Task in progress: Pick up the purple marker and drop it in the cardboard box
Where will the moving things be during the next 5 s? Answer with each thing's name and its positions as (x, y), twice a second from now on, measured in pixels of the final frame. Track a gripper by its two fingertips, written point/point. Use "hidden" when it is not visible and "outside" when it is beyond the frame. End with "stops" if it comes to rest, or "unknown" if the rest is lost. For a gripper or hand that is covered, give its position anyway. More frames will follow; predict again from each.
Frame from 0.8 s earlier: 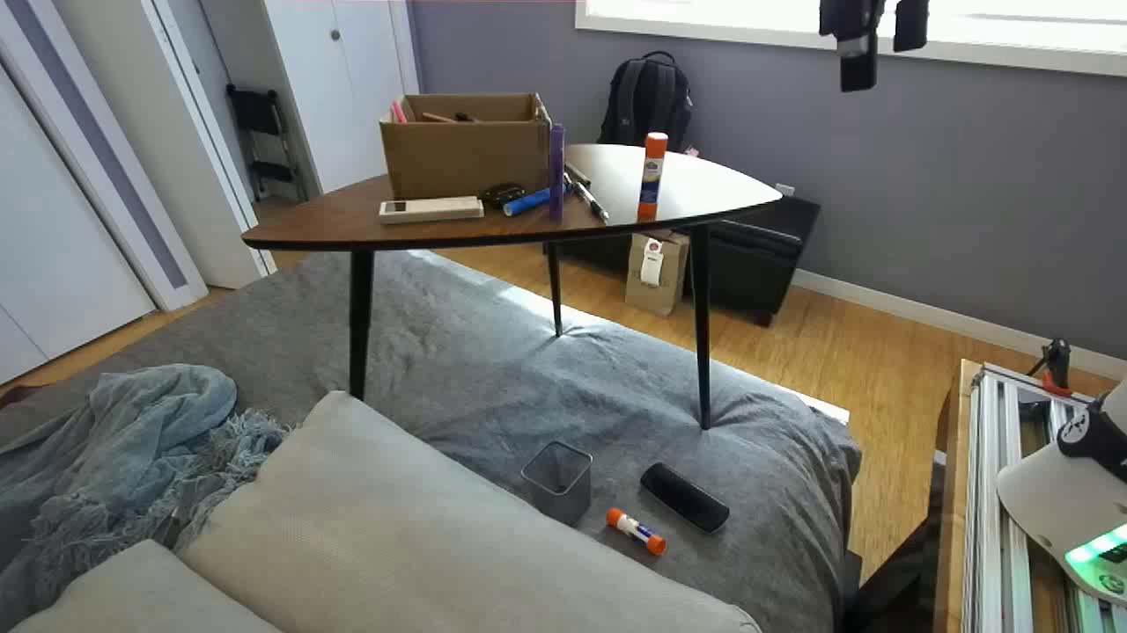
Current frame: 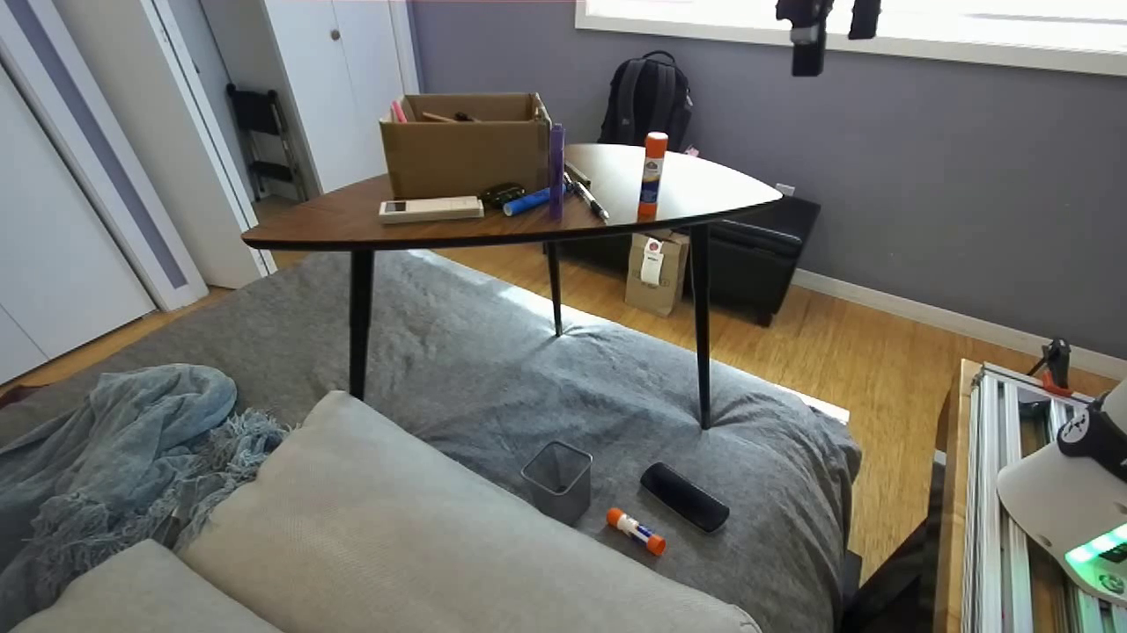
purple marker: (557, 171) (557, 171) (557, 171) (557, 171) (557, 171) (555, 161) (547, 116) (539, 71) (537, 33) (503, 30) (468, 26)
black robot gripper: (806, 72)/(861, 37) (704, 82)/(761, 55) (602, 91)/(662, 74) (552, 109)/(608, 97) (537, 132)/(586, 123) (526, 142)/(567, 136) (530, 95)/(559, 94) (534, 49)/(551, 52) (534, 11)/(553, 14) (498, 13)/(517, 17) (463, 16)/(481, 20)

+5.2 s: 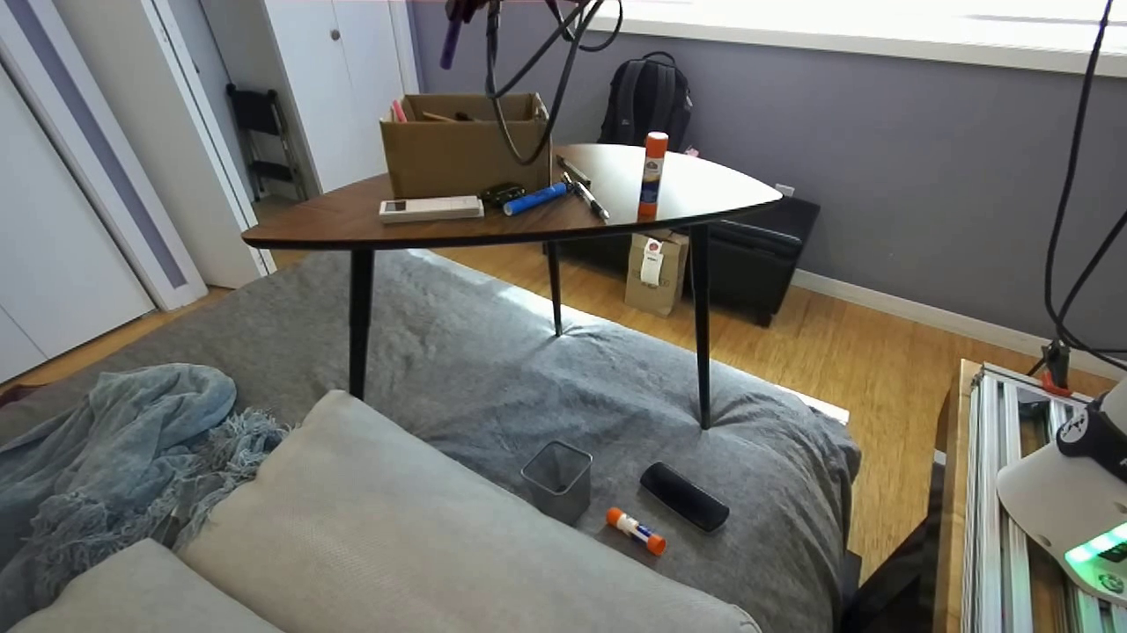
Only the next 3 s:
black robot gripper: (449, 18)/(467, 21) (433, 40)/(461, 47) (417, 63)/(456, 74) outside outside outside outside

